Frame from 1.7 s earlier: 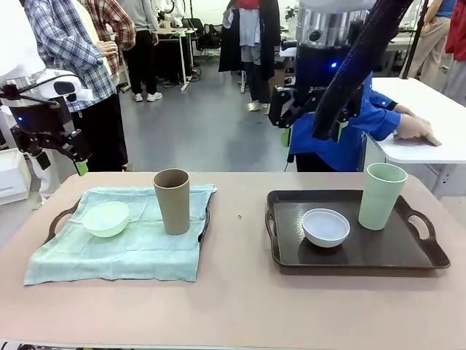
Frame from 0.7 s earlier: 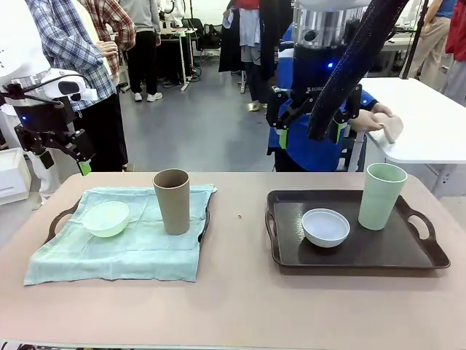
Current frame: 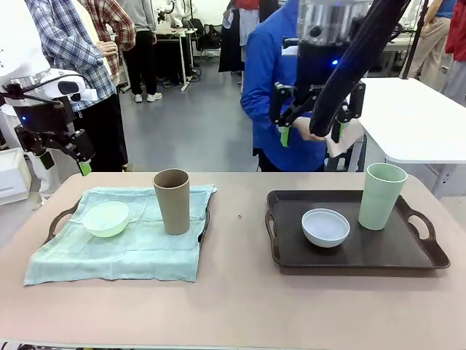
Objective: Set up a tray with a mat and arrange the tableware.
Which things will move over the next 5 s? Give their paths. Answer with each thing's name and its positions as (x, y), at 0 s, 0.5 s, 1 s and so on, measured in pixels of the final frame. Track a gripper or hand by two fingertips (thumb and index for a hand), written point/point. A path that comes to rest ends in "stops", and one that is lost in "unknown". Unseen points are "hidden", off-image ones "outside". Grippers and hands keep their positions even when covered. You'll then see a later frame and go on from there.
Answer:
beige cloth mat: (342, 136) (328, 138) (324, 141) (335, 145) (341, 146) (341, 147) (335, 146) (325, 145) (317, 143) (327, 129) (326, 134)
hand on the left: (324, 137)/(321, 140) (307, 132)/(305, 136) (300, 130)/(298, 136) (307, 132)/(304, 138) (312, 132)/(309, 140) (313, 133)/(310, 141) (308, 132)/(305, 138) (300, 129)/(297, 135) (293, 128)/(290, 134) (296, 135)/(294, 142) (316, 106)/(318, 115)
hand on the right: (352, 120)/(356, 125) (340, 124)/(346, 128) (340, 129)/(347, 133) (355, 134)/(363, 138) (363, 135)/(372, 140) (366, 137)/(373, 143) (360, 137)/(367, 143) (351, 138)/(356, 143) (343, 135)/(347, 141) (342, 103)/(348, 108) (331, 100)/(337, 104)
robot's left gripper: (85, 173)/(52, 168) (88, 169)/(60, 172) (93, 163)/(71, 176) (75, 149)/(62, 177) (27, 130)/(24, 165) (27, 139)/(24, 175) (38, 142)/(31, 177) (36, 142)/(30, 177) (36, 142)/(30, 177) (53, 137)/(44, 170) (114, 125)/(88, 148)
robot's right gripper: (334, 141)/(287, 144) (411, 162)/(363, 148) (455, 181)/(422, 153) outside outside outside outside outside outside outside outside

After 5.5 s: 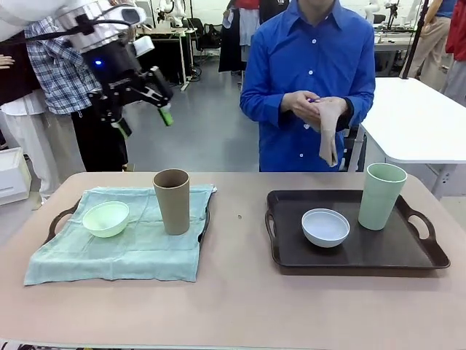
beige cloth mat: (328, 131) (325, 132) (322, 133) (323, 136) (327, 143) (326, 131) (306, 137) (298, 139) (308, 140) (314, 145) (312, 150)
hand on the left: (319, 98)/(320, 110) (314, 103)/(314, 112) (314, 104)/(311, 112) (303, 106)/(299, 113) (274, 115)/(273, 120) (261, 120)/(260, 126) (281, 97)/(282, 102) (299, 85)/(300, 89) (311, 90)/(311, 96) (315, 98)/(317, 105) (314, 105)/(314, 111)
hand on the right: (317, 101)/(325, 106) (318, 103)/(325, 109) (318, 104)/(325, 110) (330, 108)/(337, 113) (363, 117)/(372, 121) (387, 122)/(396, 125) (357, 128)/(364, 133) (329, 115)/(334, 121) (315, 91)/(318, 99) (317, 96)/(320, 104) (319, 103)/(321, 110)
robot's left gripper: (170, 125)/(133, 136) (176, 124)/(139, 134) (196, 118)/(158, 127) (258, 123)/(223, 124) (285, 145)/(251, 144) (290, 144)/(256, 144) (290, 144)/(256, 144) (291, 150)/(258, 149) (299, 172)/(267, 170) (304, 190)/(271, 186) (303, 200)/(270, 197)
robot's right gripper: outside outside outside outside (460, 116)/outside (460, 114)/(465, 121) (459, 115)/(465, 123) (438, 139)/(459, 159) (426, 158)/(450, 174) (408, 169)/(430, 183) (392, 180)/(412, 195)

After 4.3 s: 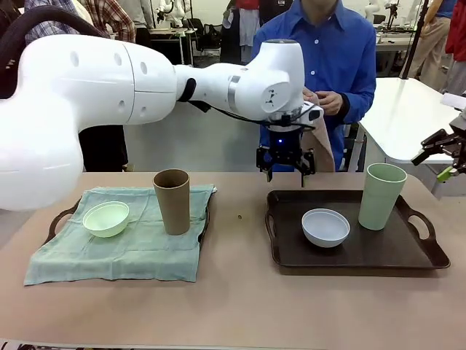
tall green cup: (381, 195) (380, 195) (378, 195) (376, 195) (376, 195) (376, 195) (376, 195) (376, 195) (373, 196) stops
beige cloth mat: (315, 143) (312, 148) (310, 153) (311, 156) (314, 156) (310, 151) (315, 131) (321, 110) (325, 127) (329, 116) (328, 119)
hand on the left: (315, 96)/(318, 102) (315, 102)/(315, 108) (314, 109)/(312, 114) (295, 115)/(293, 120) (273, 102)/(274, 106) (265, 90)/(270, 91) (262, 71)/(267, 78) (260, 53)/(264, 66) (267, 74)/(269, 81) (268, 60)/(272, 67) (270, 65)/(273, 73)
hand on the right: (316, 93)/(320, 102) (318, 100)/(321, 108) (320, 107)/(321, 113) (337, 112)/(340, 117) (360, 110)/(366, 111) (365, 99)/(370, 100) (378, 75)/(375, 82) (391, 51)/(380, 63) (387, 73)/(388, 79) (396, 60)/(399, 69) (397, 66)/(393, 77)
robot's left gripper: (303, 185)/(272, 180) (304, 197)/(270, 193) (304, 203)/(271, 199) (300, 208)/(268, 205) (302, 215)/(269, 212) (311, 220)/(278, 217) (314, 219)/(280, 216) (322, 227)/(287, 222) (316, 230)/(294, 226) (312, 229)/(301, 227) (310, 227)/(308, 227)
robot's right gripper: (415, 165)/(438, 179) (398, 176)/(419, 190) (382, 182)/(401, 197) (374, 191)/(394, 206) (372, 196)/(394, 211) (369, 196)/(390, 211) (368, 196)/(388, 211) (365, 196)/(386, 211) (360, 198)/(377, 210) (362, 202)/(370, 208) (364, 205)/(366, 207)

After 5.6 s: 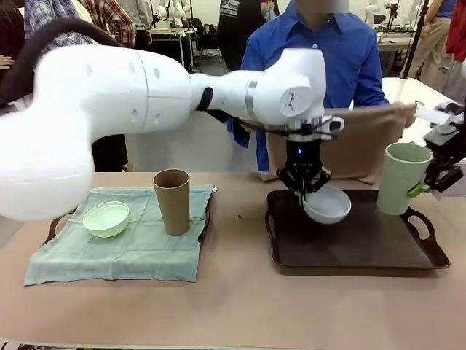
light blue bowl: (327, 204) (331, 186) (334, 167) (338, 149) (338, 149) (338, 149) (338, 149) (338, 149) (339, 152) (337, 170) (327, 193)
tall green cup: (402, 178) (415, 168) (428, 159) (441, 149) (441, 149) (441, 149) (441, 149) (441, 149) (438, 157) (423, 176) (406, 186)
beige cloth mat: (333, 145) (342, 168) (350, 191) (358, 214) (362, 238) (363, 246) (362, 244) stops
hand on the left: (266, 119)/(267, 125) (272, 151)/(271, 158) (278, 184)/(275, 191) (285, 217)/(279, 224) (275, 208)/(271, 218) (270, 195)/(266, 203) (268, 183)/(264, 188) (269, 176)/(265, 182) (267, 172)/(261, 177) (262, 173)/(258, 178) (269, 173)/(265, 178)
hand on the right: (396, 107)/(397, 113) (413, 141)/(416, 148) (430, 174)/(435, 182) (446, 208)/(454, 217) (438, 211)/(446, 221) (411, 199)/(421, 205) (385, 184)/(392, 187) (367, 176)/(368, 182) (349, 170)/(350, 176) (354, 172)/(355, 177) (358, 174)/(360, 179)
robot's left gripper: (306, 203)/(304, 203) (313, 157)/(311, 157) (311, 147)/(309, 147) (311, 150)/(309, 150) (311, 150)/(309, 150) (311, 150)/(309, 150) (311, 150)/(309, 150) (311, 150)/(309, 150) (311, 150)/(309, 150) (313, 173)/(311, 173) (304, 197)/(303, 197)
robot's right gripper: (388, 179)/(410, 195) (418, 153)/(443, 175) (426, 148)/(453, 174) (424, 150)/(450, 174) (424, 149)/(450, 174) (424, 149)/(450, 174) (424, 149)/(450, 174) (424, 149)/(450, 174) (423, 150)/(450, 175) (404, 179)/(427, 202) (388, 184)/(408, 204)

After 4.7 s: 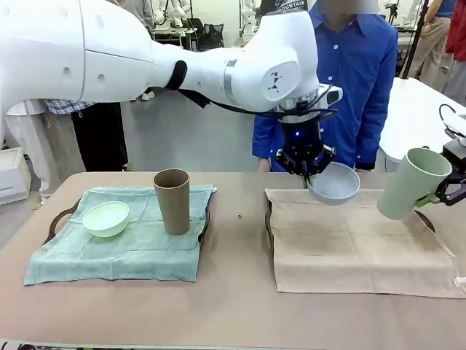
light blue bowl: (333, 183) (323, 200) (322, 211) (320, 214) (317, 217) stops
tall green cup: (413, 183) (401, 188) (396, 198) stops
hand on the left: (269, 173)/(264, 178) (269, 174)/(265, 179) (262, 173)/(258, 178) (254, 172)/(250, 178) (246, 172)/(242, 177) (243, 172)/(239, 177) stops
hand on the right: (357, 173)/(359, 178) (358, 174)/(360, 179) (353, 175)/(355, 180) (344, 173)/(346, 179) (334, 172)/(337, 177) (331, 171)/(335, 177) (330, 171)/(334, 177) (329, 171)/(333, 177) (328, 171)/(332, 177) stops
robot's left gripper: (310, 185)/(308, 185) (301, 201)/(299, 201) (300, 214)/(299, 214) (301, 218)/(299, 218) (310, 217)/(286, 215) (311, 211)/(280, 209) (301, 191)/(270, 189) (279, 175)/(249, 168) (246, 141)/(214, 130) (237, 130)/(205, 119) (239, 131)/(206, 120)
robot's right gripper: (394, 182)/(416, 204) (385, 188)/(404, 207) (382, 199)/(401, 215) (384, 204)/(404, 219) (385, 200)/(406, 218) (400, 194)/(414, 212) (435, 187)/(441, 202) outside/(463, 167) outside outside outside

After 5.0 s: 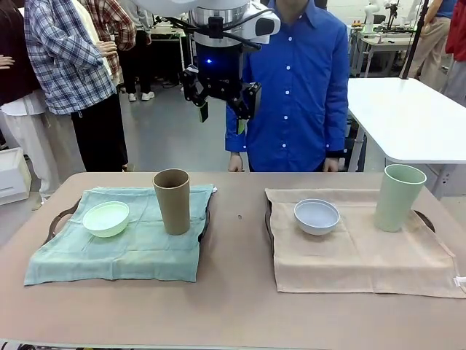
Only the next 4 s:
hand on the right: (325, 171)/(328, 176) (317, 168)/(320, 174) (316, 168)/(318, 174) (325, 169)/(329, 174) (332, 170)/(336, 176) stops
robot's left gripper: (239, 131)/(206, 120) (239, 131)/(206, 120) (236, 120)/(202, 113) (185, 96)/(150, 105) (106, 95)/(79, 120) (42, 104)/(15, 133) (52, 108)/(26, 138) outside outside

